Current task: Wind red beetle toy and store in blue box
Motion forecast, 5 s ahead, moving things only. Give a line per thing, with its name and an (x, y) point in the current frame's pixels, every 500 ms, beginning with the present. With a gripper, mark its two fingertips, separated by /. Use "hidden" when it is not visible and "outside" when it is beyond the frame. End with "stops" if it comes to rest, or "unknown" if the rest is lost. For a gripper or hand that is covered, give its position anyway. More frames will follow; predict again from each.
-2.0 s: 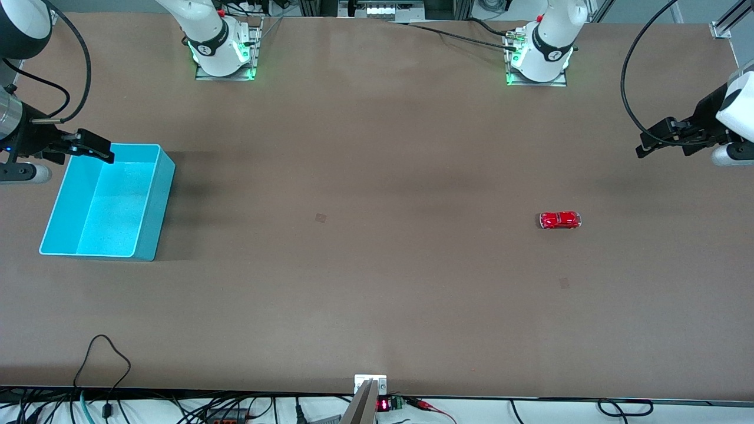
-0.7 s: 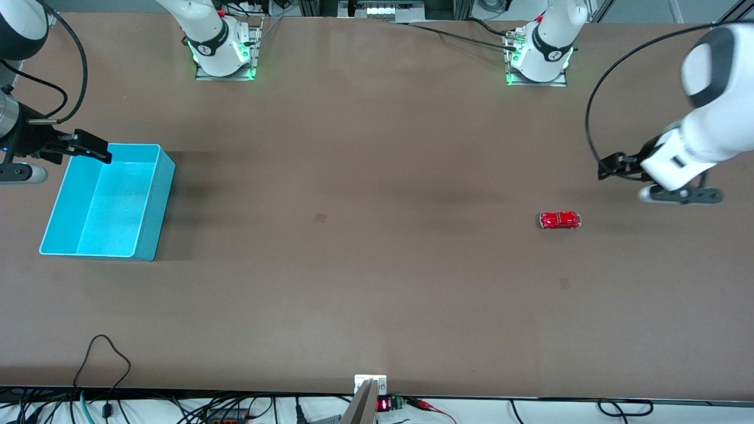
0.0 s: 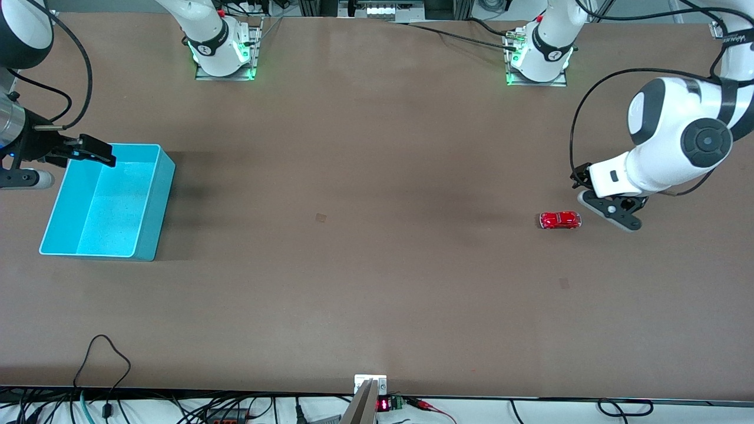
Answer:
red beetle toy car: (560, 220) (560, 220) (560, 220) (560, 220) (560, 220) (561, 220) (561, 220) (563, 219) (585, 220) (609, 219) (569, 221)
robot's left gripper: (576, 186)/(608, 205) (575, 202)/(589, 234) (568, 204)/(574, 234) (567, 206)/(572, 234) (564, 208)/(568, 230) (564, 213)/(566, 227) (564, 213)/(566, 227) (566, 213)/(567, 227) (588, 213)/(592, 227) (621, 211)/(625, 226) (614, 208)/(617, 238)
robot's right gripper: (68, 163)/(112, 163) (76, 167)/(119, 165) (87, 171)/(129, 169) (94, 173)/(136, 171) (102, 171)/(143, 169) (107, 168)/(147, 165) (119, 171)/(158, 165) (142, 187)/(175, 169) (179, 194)/(202, 167) (190, 197)/(207, 168) (190, 197)/(207, 168)

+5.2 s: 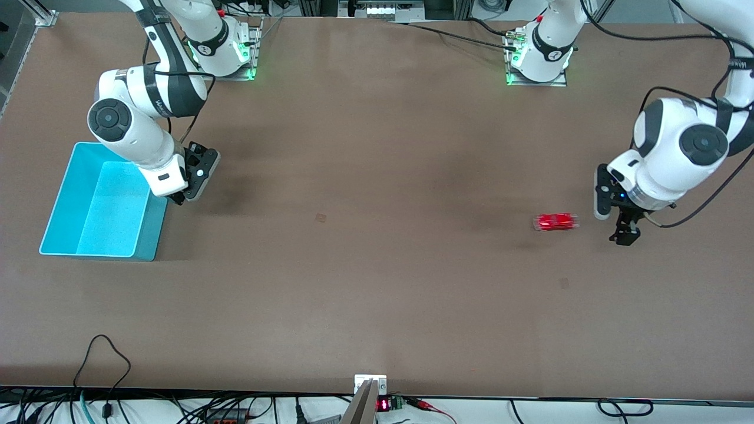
red beetle toy car: (556, 221) (421, 228) (255, 234) (184, 238) (184, 238) (184, 238) (185, 238) (184, 238) (166, 230) (118, 204) (114, 191)
robot's left gripper: (612, 207)/(613, 238) (579, 210)/(584, 243) (561, 219)/(592, 246) (592, 228)/(632, 237) (630, 213)/(673, 210) (637, 179)/(681, 174) (637, 168)/(682, 165) (633, 161)/(677, 159) stops
robot's right gripper: (190, 197)/(207, 168) (189, 197)/(206, 168) (190, 196)/(206, 167) (190, 209)/(203, 179) (182, 231)/(191, 201) (178, 246)/(185, 216) (178, 247)/(185, 219) (182, 245)/(185, 231) (161, 238)/(171, 225) (101, 200)/(118, 194) (103, 192)/(118, 193)

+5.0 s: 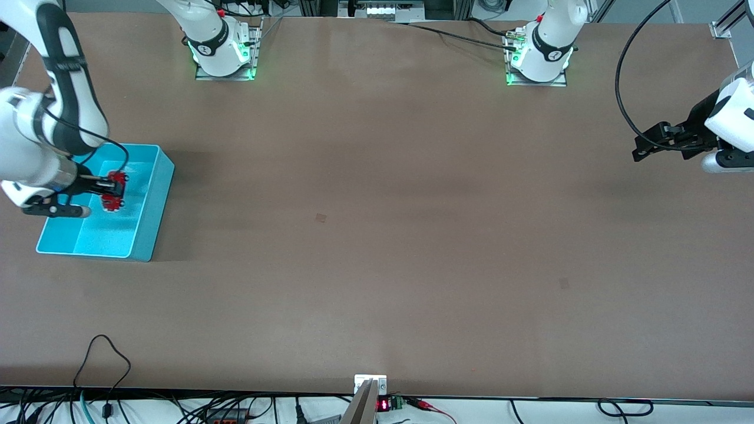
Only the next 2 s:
red beetle toy car: (114, 191) (128, 196) stops
robot's right gripper: (104, 192)/(119, 193) (119, 194)/(134, 196) (73, 194)/(108, 197) (40, 172)/(86, 170) (32, 151)/(80, 148)

